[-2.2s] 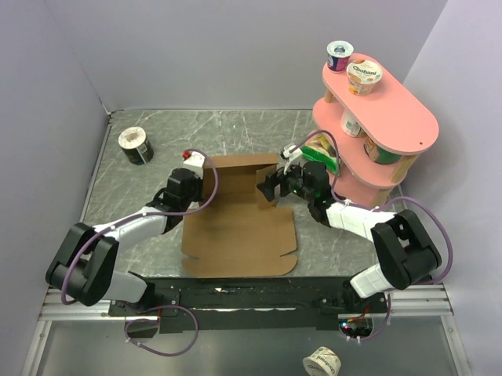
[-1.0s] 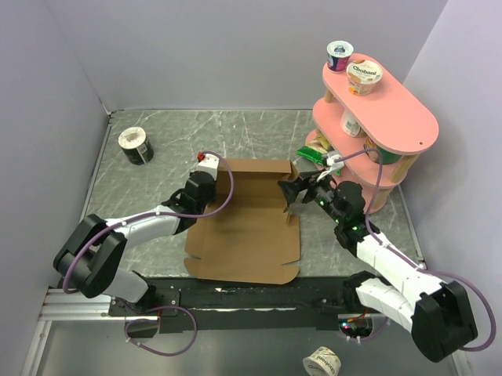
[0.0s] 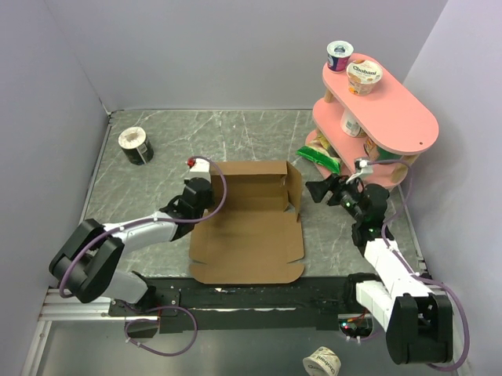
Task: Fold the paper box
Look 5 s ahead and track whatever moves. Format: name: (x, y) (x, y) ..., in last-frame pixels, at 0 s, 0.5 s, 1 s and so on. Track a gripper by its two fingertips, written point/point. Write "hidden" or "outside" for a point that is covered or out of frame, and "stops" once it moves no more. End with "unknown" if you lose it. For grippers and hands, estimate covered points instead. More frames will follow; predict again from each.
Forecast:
brown cardboard box: (249, 222) (248, 222) (249, 220) (251, 218) (253, 216) (255, 213) (256, 210) (257, 210) (258, 215) (257, 217) (251, 221)
robot's right gripper: (307, 182)/(324, 181) (287, 202)/(303, 196) (277, 193)/(293, 181) (268, 189)/(285, 175) (266, 183)/(284, 169) (269, 172)/(281, 165) (269, 168)/(281, 162) (269, 164)/(280, 160) (263, 168)/(282, 158) (275, 166)/(281, 163) (264, 176)/(282, 162)

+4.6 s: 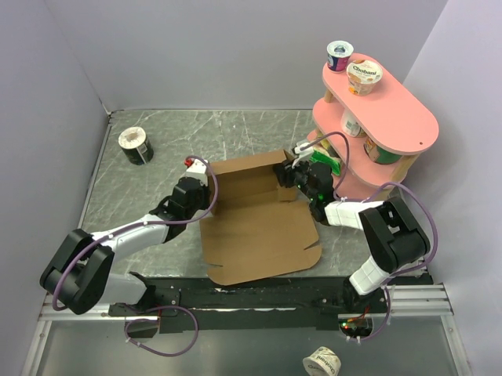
brown cardboard box: (256, 218) (249, 222) (246, 229) (244, 229) (244, 228) (243, 226) (244, 223) (250, 220) (254, 218) stops
robot's right gripper: (274, 167)/(282, 163) (264, 181)/(281, 166) (275, 184)/(288, 167) (289, 182)/(300, 166) (289, 196)/(296, 183) (273, 198)/(287, 185) (267, 195)/(284, 182) (271, 182)/(285, 175) (286, 174)/(286, 174) (289, 176)/(289, 176) (289, 178)/(289, 178)

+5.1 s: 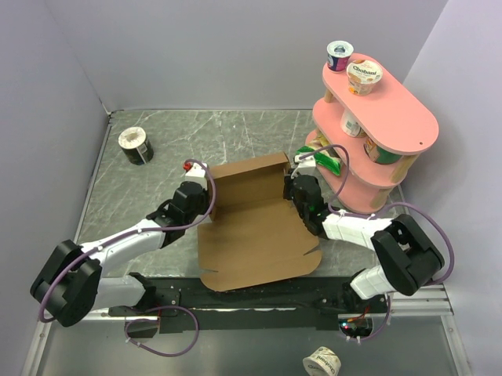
brown cardboard box: (254, 222) (258, 222) (250, 224) (248, 217) (244, 214) (245, 210) (243, 198) (247, 196) (249, 196) (249, 196) (245, 192)
robot's left gripper: (207, 195)/(207, 195) (209, 196)/(209, 196) (212, 188)/(212, 188) (218, 181)/(218, 181) (227, 179)/(228, 179) (223, 186)/(228, 189) (217, 170)/(237, 181) (194, 103)/(220, 107) (168, 117)/(195, 117) (168, 177)/(191, 171) (203, 187)/(220, 182)
robot's right gripper: (289, 178)/(289, 178) (288, 177)/(295, 177) (285, 178)/(310, 178) (275, 178)/(299, 169) (263, 179)/(279, 166) (265, 174)/(274, 166) (271, 175)/(271, 175) (277, 189)/(278, 189) (258, 185)/(282, 188) (285, 175)/(307, 182) (279, 190)/(301, 195)

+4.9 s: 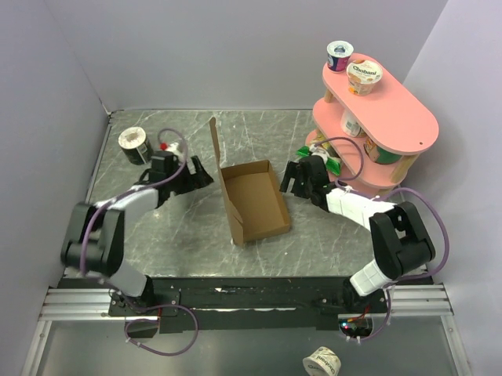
brown cardboard box: (249, 196) (231, 180) (230, 177) (230, 176) (232, 179) (232, 178) (233, 178) (233, 180) (230, 180) (230, 179) (233, 178)
robot's left gripper: (194, 186)/(212, 180) (218, 159)/(233, 156) (177, 125)/(194, 120) (144, 156)/(162, 149) (155, 169)/(173, 166) (156, 181)/(174, 178) (167, 182)/(182, 180) (184, 180)/(193, 181) (178, 180)/(182, 180) (182, 176)/(183, 176) (191, 169)/(191, 169)
robot's right gripper: (282, 185)/(304, 191) (261, 211)/(284, 214) (274, 185)/(297, 183) (274, 148)/(289, 138) (270, 142)/(281, 130) (267, 138)/(275, 124) (262, 136)/(266, 127) (264, 139)/(267, 134) (267, 142)/(269, 140) (266, 145)/(266, 145) (272, 150)/(272, 150)

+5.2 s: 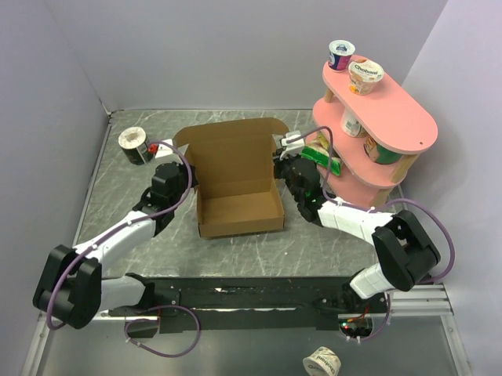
brown cardboard box: (236, 178) (237, 179) (237, 185) (238, 185) (239, 186) (239, 186) (240, 188) (242, 198) stops
robot's left gripper: (194, 167)/(194, 167) (198, 166)/(198, 166) (196, 173)/(200, 172) (198, 174)/(203, 173) (200, 191)/(203, 191) (202, 190)/(202, 190) (203, 189)/(203, 189) (201, 201)/(218, 200) (197, 209)/(217, 212) (176, 183)/(199, 188) (210, 166)/(234, 176)
robot's right gripper: (273, 153)/(273, 153) (276, 160)/(276, 160) (277, 163)/(277, 163) (279, 164)/(279, 164) (278, 163)/(278, 163) (278, 164)/(278, 164) (277, 168)/(277, 168) (279, 176)/(279, 176) (280, 182)/(280, 182) (280, 185)/(280, 185) (281, 187)/(281, 187)

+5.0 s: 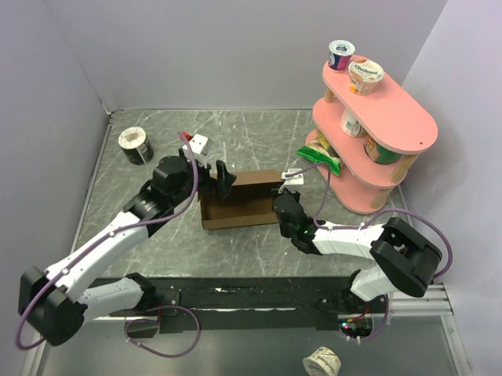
robot's left gripper: (211, 166)/(235, 176) (217, 180)/(239, 184) (216, 186)/(238, 188) (218, 185)/(239, 187) (218, 184)/(239, 186) (217, 187)/(238, 190) (210, 170)/(232, 172) (189, 202)/(209, 198) (191, 197)/(209, 193) (194, 195)/(211, 190) (196, 193)/(214, 190)
robot's right gripper: (281, 187)/(281, 187) (278, 199)/(298, 196) (271, 217)/(293, 205) (264, 245)/(275, 226) (257, 215)/(267, 205) (255, 219)/(263, 215) (262, 192)/(282, 185) (265, 190)/(282, 184) (266, 190)/(280, 186) (278, 188)/(288, 186) (279, 188)/(287, 186)

